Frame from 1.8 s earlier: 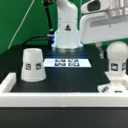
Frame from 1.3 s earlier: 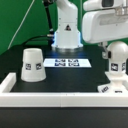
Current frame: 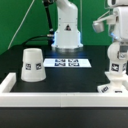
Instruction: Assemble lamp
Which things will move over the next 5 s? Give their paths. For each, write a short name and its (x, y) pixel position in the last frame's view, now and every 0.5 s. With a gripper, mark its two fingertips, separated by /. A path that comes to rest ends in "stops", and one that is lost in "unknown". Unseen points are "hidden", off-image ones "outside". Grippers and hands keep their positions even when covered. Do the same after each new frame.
gripper: (122, 57)/(117, 54) (118, 57)/(116, 54) (112, 57)/(123, 55) (111, 56)/outside (108, 56)/outside (107, 57)/outside (110, 57)/outside (115, 58)/outside (111, 56)/outside (108, 58)/outside (110, 58)/outside

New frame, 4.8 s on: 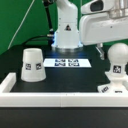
gripper: (107, 58)/outside (112, 58)/outside (117, 59)/(122, 54) (124, 61)/(119, 55) (123, 61)/(117, 56) (118, 61)/(118, 56) (113, 61)/(123, 57) (111, 60)/(127, 57) (108, 60)/outside (108, 59)/outside (113, 59)/outside

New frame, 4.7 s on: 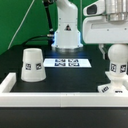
gripper: (110, 59)/outside (114, 58)/outside (112, 58)/outside (110, 59)/outside (110, 59)/outside (114, 59)/outside (118, 60)/(126, 56) (125, 61)/(123, 56) (125, 61)/(121, 56) (117, 60)/(121, 56) (115, 59)/outside

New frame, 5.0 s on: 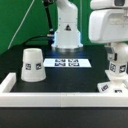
gripper: (115, 59)/outside (112, 58)/outside (109, 58)/outside (109, 59)/outside (112, 59)/outside (113, 55)/outside (111, 51)/outside (104, 54)/(127, 53) (84, 55)/(106, 54) (70, 54)/(92, 54) (46, 50)/(68, 50)

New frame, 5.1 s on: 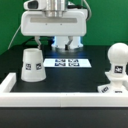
white lamp shade: (33, 66) (33, 66) (33, 66) (33, 66) (34, 65) (36, 63) (47, 60) (61, 53) (74, 45) (88, 35) (109, 24)
gripper: (45, 49)/(66, 49) (36, 46)/(57, 46) (34, 49)/(55, 49) (34, 56)/(54, 56) (41, 57)/(47, 57) (43, 57)/(45, 57) (60, 54)/(61, 54) (85, 45)/(87, 45) (87, 44)/(88, 44) (99, 24)/(101, 24) (126, 8)/outside

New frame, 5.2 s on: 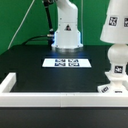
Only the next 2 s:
white lamp base: (116, 86) (116, 86) (114, 86) (110, 86) (105, 85)
white lamp shade: (120, 21) (118, 41) (117, 52) (112, 57) (107, 62)
gripper: outside outside outside outside (117, 40)/outside

